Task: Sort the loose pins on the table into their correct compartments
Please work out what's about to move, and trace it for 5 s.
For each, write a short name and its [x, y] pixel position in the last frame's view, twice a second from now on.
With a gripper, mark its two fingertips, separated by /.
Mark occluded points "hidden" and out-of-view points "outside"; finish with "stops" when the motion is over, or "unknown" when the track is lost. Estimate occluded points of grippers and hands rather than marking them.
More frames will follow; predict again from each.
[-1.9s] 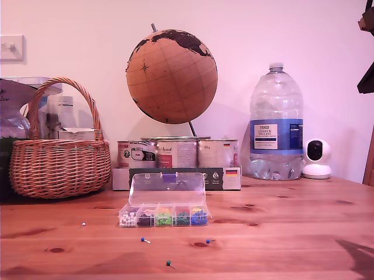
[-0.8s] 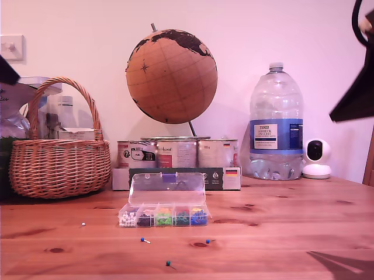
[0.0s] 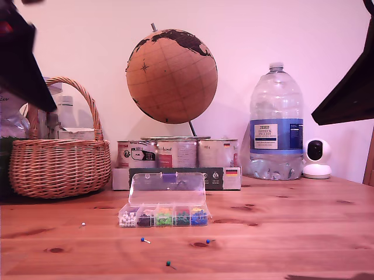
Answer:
robot's left gripper: [53, 113]/[53, 113] [54, 154]/[62, 151] [68, 169]/[79, 166] [66, 176]/[80, 173] [75, 180]/[90, 179] [81, 198]/[96, 197] [78, 213]/[93, 212] [76, 219]/[92, 218] [78, 223]/[93, 223] [76, 226]/[89, 225] [76, 225]/[86, 225]
robot's right gripper: [315, 120]/[315, 121] [312, 117]/[313, 117] [309, 111]/[309, 111] [309, 110]/[309, 111] [309, 110]/[309, 111] [308, 110]/[308, 111] [308, 110]/[308, 111] [308, 110]/[308, 111] [306, 107]/[306, 107] stops

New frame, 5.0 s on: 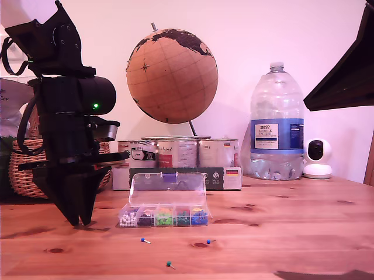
white-headed pin: [83, 225] hidden hidden hidden hidden hidden hidden hidden hidden hidden [130, 216]
robot's left gripper: [76, 225]/[86, 225] [85, 226]/[87, 226] [88, 225]/[89, 225] [85, 224]/[85, 224] [116, 171]/[116, 171] [144, 171]/[144, 171] [139, 183]/[139, 183] [132, 195]/[132, 195] [131, 209]/[132, 209] [130, 210]/[133, 209] [127, 211]/[129, 211]

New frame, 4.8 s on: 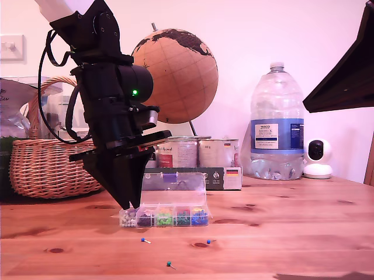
robot's left gripper: [128, 210]/[136, 209] [132, 190]/[133, 190] [139, 122]/[139, 122] [160, 117]/[161, 117] [122, 147]/[122, 147] [122, 166]/[121, 167] [132, 212]/[120, 221] [144, 239]/[133, 250] [166, 233]/[156, 243] [174, 246]/[164, 258] [178, 248]/[168, 259]
robot's right gripper: [305, 108]/[305, 108] [300, 79]/[301, 79] [307, 80]/[308, 81] [304, 87]/[305, 87] [304, 87]/[305, 88] [303, 90]/[303, 91] [301, 89]/[301, 89] [301, 89]/[301, 89] [302, 92]/[302, 92] [299, 101]/[300, 101] [298, 104]/[299, 105]

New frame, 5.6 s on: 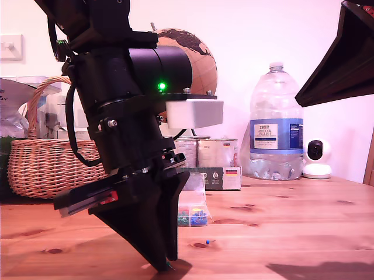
green-headed pin: [169, 264] [169, 265] hidden hidden hidden hidden hidden hidden hidden hidden [183, 217]
robot's left gripper: [173, 261]/[165, 269] [169, 264]/[168, 266] [164, 265]/[164, 266] [158, 241]/[157, 242] [166, 196]/[166, 196] [188, 165]/[187, 166] [190, 179]/[190, 179] [187, 196]/[187, 196] [185, 206]/[185, 206] [182, 205]/[182, 206] [182, 201]/[180, 206]
robot's right gripper: [298, 103]/[298, 103] [297, 103]/[298, 103] [297, 103]/[298, 103] [294, 132]/[294, 132] [287, 169]/[287, 170] [277, 162]/[277, 163] [275, 169]/[275, 170] [274, 168]/[275, 169] stops

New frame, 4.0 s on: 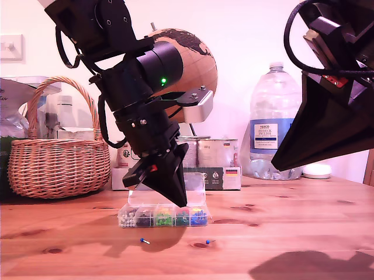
robot's left gripper: [185, 206]/[185, 206] [182, 205]/[182, 206] [182, 201]/[180, 206] [181, 181]/[181, 181] [179, 108]/[179, 108] [160, 56]/[160, 56] [111, 87]/[111, 86] [90, 85]/[90, 85] [78, 124]/[78, 123] [65, 142]/[65, 142] [65, 143]/[65, 143]
robot's right gripper: [274, 168]/[274, 168] [273, 167]/[273, 167] [273, 167]/[273, 167] [270, 163]/[270, 163] [269, 162]/[269, 162] [251, 158]/[252, 158] [232, 155]/[233, 154] [224, 158]/[224, 158] [215, 176]/[212, 172] [216, 214]/[209, 206] [209, 238]/[202, 230]

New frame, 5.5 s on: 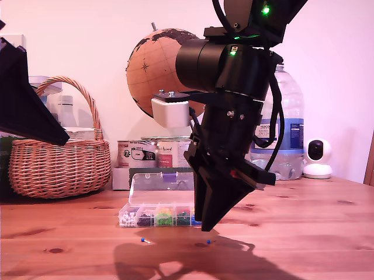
robot's right gripper: [205, 232]/[199, 224] [211, 247]/[204, 239] [208, 245]/[206, 241] [205, 244]/[204, 243] [199, 224]/[198, 224] [219, 225]/[218, 224] [211, 227]/[206, 223] [218, 246]/[212, 242] [217, 245]/[212, 241] [217, 247]/[212, 242] [214, 248]/[209, 243]

